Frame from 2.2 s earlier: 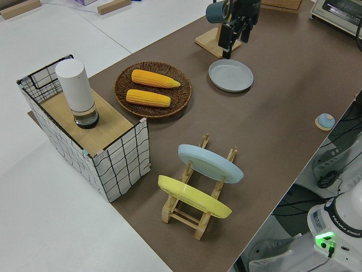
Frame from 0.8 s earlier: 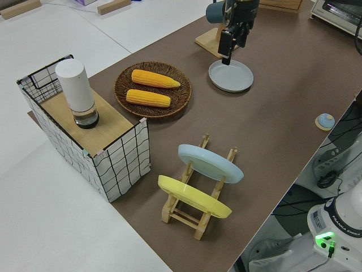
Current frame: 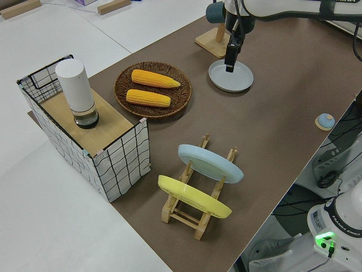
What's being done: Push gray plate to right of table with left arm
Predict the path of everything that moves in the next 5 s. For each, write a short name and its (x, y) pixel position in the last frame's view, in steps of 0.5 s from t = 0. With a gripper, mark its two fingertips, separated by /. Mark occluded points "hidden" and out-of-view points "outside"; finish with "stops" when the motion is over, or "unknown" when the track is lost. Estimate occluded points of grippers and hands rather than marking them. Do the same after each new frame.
gray plate: (231, 75) (231, 75) (231, 75) (231, 75) (231, 75) (231, 75) (231, 75) (232, 75) (234, 75) (236, 74) (244, 71)
black robot gripper: (229, 71)/(238, 53) (232, 79)/(238, 60) (232, 86)/(238, 67) (231, 93)/(236, 74) (230, 95)/(235, 76) (230, 96)/(235, 78) (229, 98)/(234, 80) (230, 96)/(234, 83) (232, 93)/(234, 86) (235, 91)/(235, 88) (244, 87)/(244, 85)

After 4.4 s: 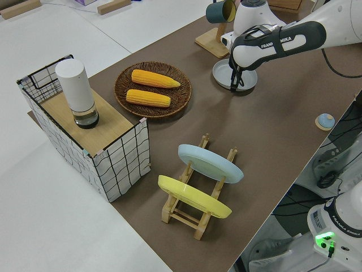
gray plate: (235, 75) (243, 72) (251, 69) (258, 64) (266, 59) (274, 53) (282, 48) (286, 46) (291, 43) (294, 41) (294, 41)
black robot gripper: (233, 91)/(234, 89) (242, 88)/(242, 86) (251, 84)/(251, 82) (259, 79)/(259, 77) (267, 74)/(268, 72) (277, 68)/(277, 66) (286, 63)/(286, 60) (289, 60)/(290, 57) (293, 57)/(294, 54) (296, 55)/(297, 52) (295, 55)/(296, 49)

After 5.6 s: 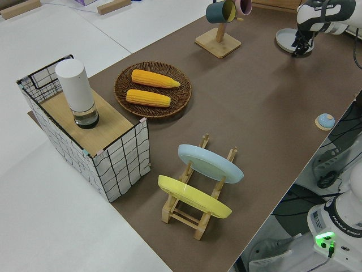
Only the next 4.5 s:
black robot gripper: (294, 56)/(294, 46) (288, 46)/(288, 34) (283, 38)/(284, 25) (279, 32)/(282, 19) (266, 27)/(273, 14) (252, 22)/(264, 10) (237, 31)/(254, 18) (229, 40)/(248, 26) (226, 48)/(246, 33) (224, 56)/(244, 41)

